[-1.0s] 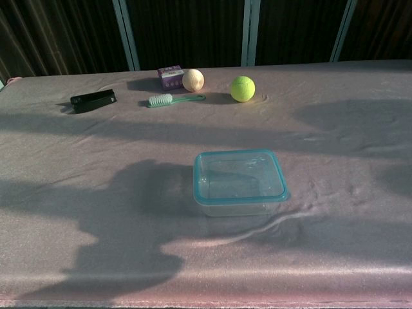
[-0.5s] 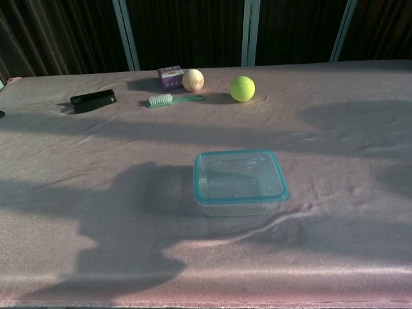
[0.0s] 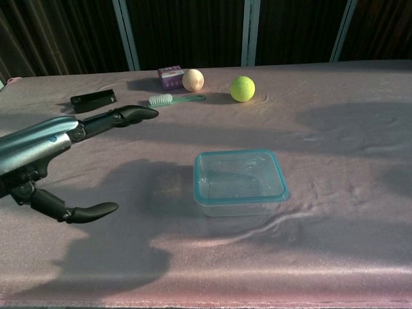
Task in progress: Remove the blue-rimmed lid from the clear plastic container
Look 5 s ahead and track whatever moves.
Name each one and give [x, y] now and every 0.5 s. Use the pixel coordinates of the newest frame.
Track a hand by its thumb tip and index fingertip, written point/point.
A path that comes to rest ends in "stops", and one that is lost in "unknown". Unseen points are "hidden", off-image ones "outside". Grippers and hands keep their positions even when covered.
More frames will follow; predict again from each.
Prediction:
blue-rimmed lid: [239, 176] [239, 173] [239, 168] [238, 165] [238, 164] [244, 165] [249, 174] [243, 174] [241, 174] [239, 174] [237, 174]
clear plastic container: [239, 184] [239, 181] [238, 176] [238, 173] [238, 171] [243, 173] [248, 182] [243, 182] [241, 182] [238, 182] [236, 182]
left robot hand: [118, 206]/[158, 113] [202, 202]/[232, 128] [224, 202]/[252, 140] [220, 197]/[246, 140] [220, 193]/[243, 135] [223, 195]/[250, 132] [228, 205]/[254, 141] [221, 204]/[248, 141] [220, 203]/[246, 140] [217, 205]/[242, 140] [215, 206]/[240, 142]
right robot hand: outside outside outside outside outside [402, 194]/[345, 113] [328, 215]/[280, 156] [296, 204]/[279, 180] [281, 210]/[268, 189] [276, 207]/[268, 190] [274, 203]/[268, 185]

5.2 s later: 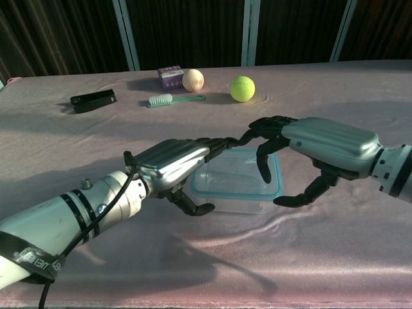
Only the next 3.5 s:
blue-rimmed lid: [236, 174] [236, 172] [243, 168] [248, 165] [259, 144] [297, 127] [312, 148] [310, 164]
clear plastic container: [236, 182] [236, 181] [246, 184] [253, 188] [257, 195] [260, 200] stops
left robot hand: [214, 206]/[239, 143] [212, 208]/[239, 145] [211, 210]/[242, 150] [209, 208]/[243, 149] [198, 194]/[232, 134] [153, 173]/[183, 112] [101, 165]/[127, 106] outside
right robot hand: [274, 201]/[268, 182] [273, 189]/[267, 169] [266, 176]/[258, 158] [261, 168]/[259, 158] [270, 144]/[275, 138] [304, 127]/[309, 122] [325, 162]/[299, 124] [378, 171]/[352, 104]

